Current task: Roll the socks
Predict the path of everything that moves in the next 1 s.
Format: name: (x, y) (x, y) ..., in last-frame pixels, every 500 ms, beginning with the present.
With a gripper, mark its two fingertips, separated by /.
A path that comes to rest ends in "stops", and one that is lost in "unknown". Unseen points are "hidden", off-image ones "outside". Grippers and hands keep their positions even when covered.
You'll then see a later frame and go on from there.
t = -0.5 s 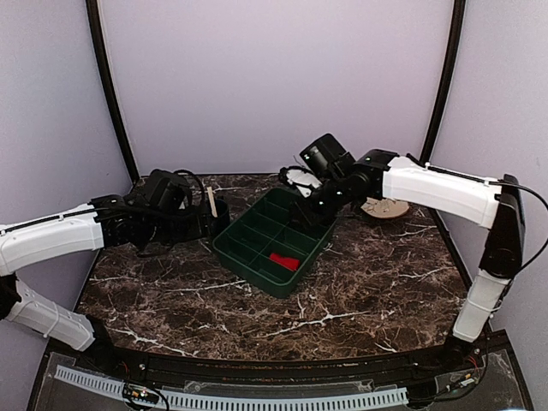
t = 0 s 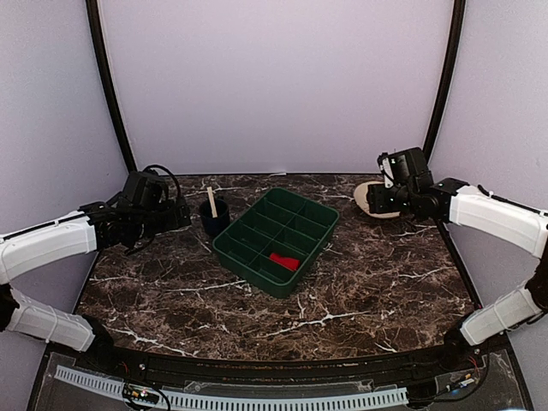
robot's left gripper: (156, 218)/(188, 209) (149, 212)/(181, 208) (140, 211)/(172, 208)
robot's right gripper: (367, 196)/(390, 194) (381, 203)/(407, 205) (384, 199)/(410, 202)

